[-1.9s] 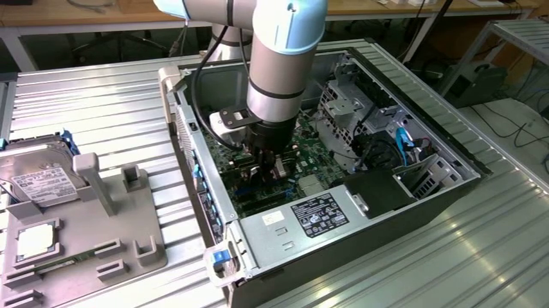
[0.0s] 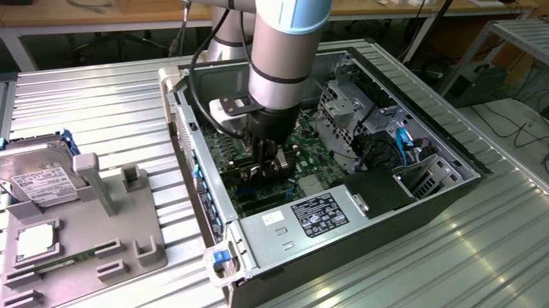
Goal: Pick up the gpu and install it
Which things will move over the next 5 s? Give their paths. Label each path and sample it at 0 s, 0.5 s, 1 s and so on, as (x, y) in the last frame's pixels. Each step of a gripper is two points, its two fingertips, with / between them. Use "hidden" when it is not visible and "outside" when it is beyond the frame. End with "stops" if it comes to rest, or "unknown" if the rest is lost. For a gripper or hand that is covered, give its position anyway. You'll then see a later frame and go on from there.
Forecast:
gripper: (258, 168)/(264, 179) (259, 161)/(265, 172) (260, 155)/(267, 166) (262, 157)/(265, 163) (264, 160)/(264, 160) (264, 160)/(264, 160) (264, 160)/(264, 160) (263, 160)/(263, 160) (255, 162)/(255, 162) stops

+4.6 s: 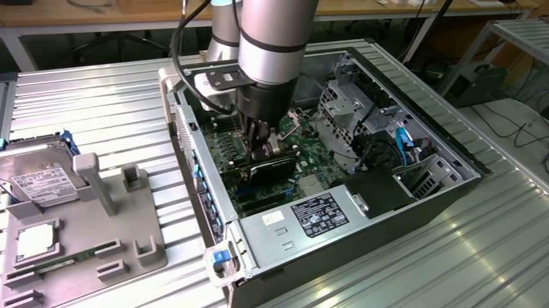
gripper: (253, 161)/(253, 162) (252, 161)/(252, 161) (251, 160)/(252, 160) (246, 160)/(246, 161) (238, 161)/(238, 161) (231, 161)/(231, 161) (234, 159)/(234, 159) (230, 158)/(230, 158) (226, 160)/(226, 160) (225, 161)/(225, 161) (221, 158)/(221, 159)

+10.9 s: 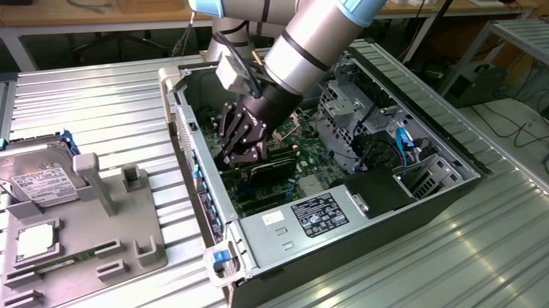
gripper: (217, 168)/(217, 168) (217, 170)/(217, 170) (217, 171)/(217, 171) (217, 172)/(217, 173) (217, 174)/(217, 174) (217, 174)/(217, 175) (217, 171)/(217, 172) (218, 170)/(218, 170) (223, 170)/(223, 171) (229, 170)/(229, 171) (233, 170)/(234, 170)

